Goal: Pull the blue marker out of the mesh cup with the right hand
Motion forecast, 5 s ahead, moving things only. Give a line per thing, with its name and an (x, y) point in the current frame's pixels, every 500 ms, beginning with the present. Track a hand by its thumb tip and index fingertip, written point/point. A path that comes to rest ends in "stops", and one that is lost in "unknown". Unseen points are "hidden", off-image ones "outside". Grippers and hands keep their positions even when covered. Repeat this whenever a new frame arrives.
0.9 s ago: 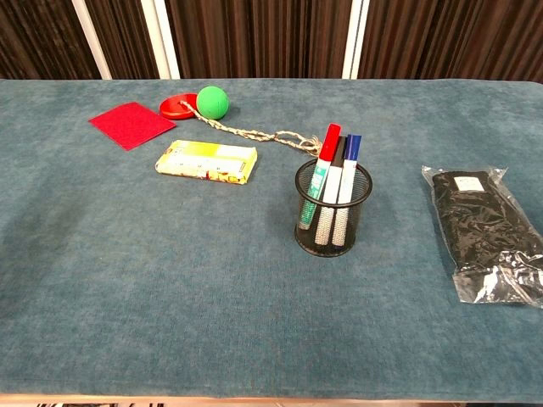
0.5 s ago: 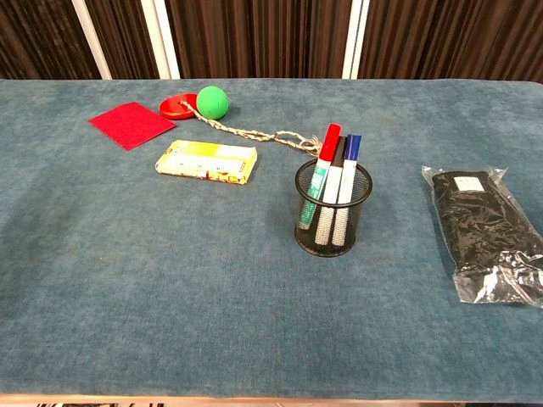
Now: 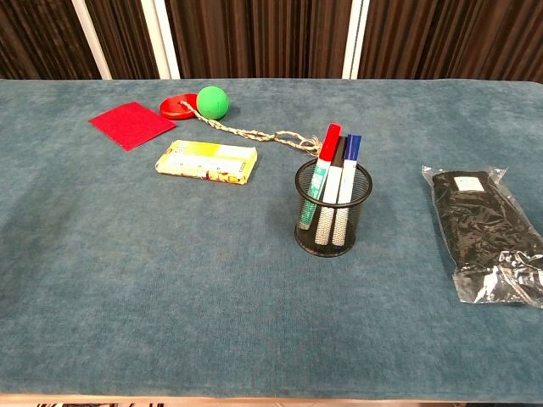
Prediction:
blue-capped white marker: (346, 191) (346, 191) (346, 191) (346, 191) (346, 191) (346, 191) (346, 191) (345, 191) (345, 191) (347, 190) (363, 142)
right robot hand: outside outside (495, 126)/(471, 109) (423, 147)/(411, 141) (389, 154)/(380, 148) (365, 157)/(359, 151) (358, 156)/(354, 148) (351, 157)/(349, 146) (350, 157)/(349, 147) (351, 157)/(351, 147) (371, 103)/(372, 92)

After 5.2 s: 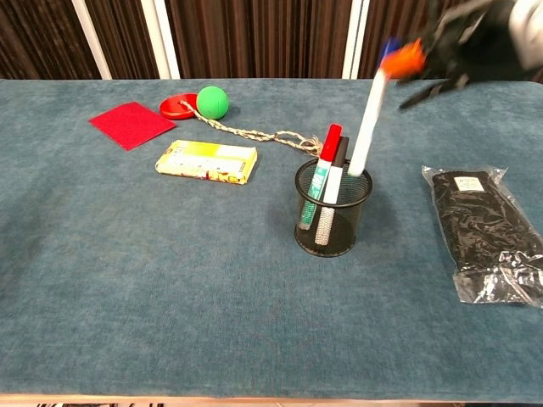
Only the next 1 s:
blue-capped white marker: (373, 110) (432, 86) (428, 164)
right robot hand: (384, 68)/(386, 56) (447, 38)/(449, 29) (447, 129)/(439, 107)

